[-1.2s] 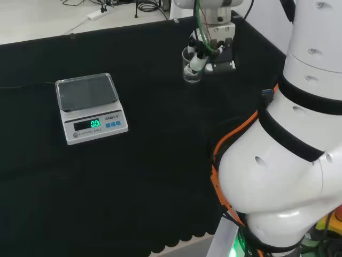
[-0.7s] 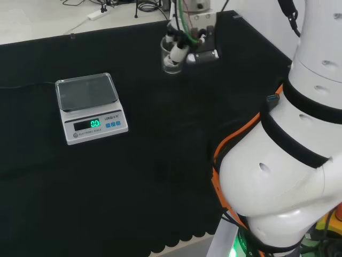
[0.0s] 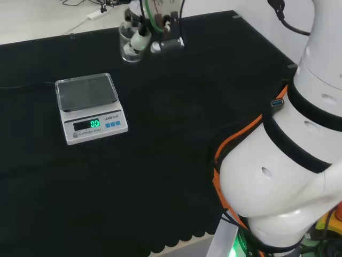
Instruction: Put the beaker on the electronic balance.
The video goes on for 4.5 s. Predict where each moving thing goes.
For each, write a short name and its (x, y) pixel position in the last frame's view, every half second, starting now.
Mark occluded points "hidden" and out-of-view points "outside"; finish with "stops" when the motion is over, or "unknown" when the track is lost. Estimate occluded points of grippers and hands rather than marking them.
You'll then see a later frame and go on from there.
clear glass beaker: (131, 43) (119, 42) (91, 56) (62, 70) (66, 74) (70, 78) (73, 81) (75, 83) stops
robot's hand: (131, 39) (123, 38) (89, 53) (53, 68) (63, 72) (69, 75) (73, 79) (75, 80) (80, 81) (73, 73)

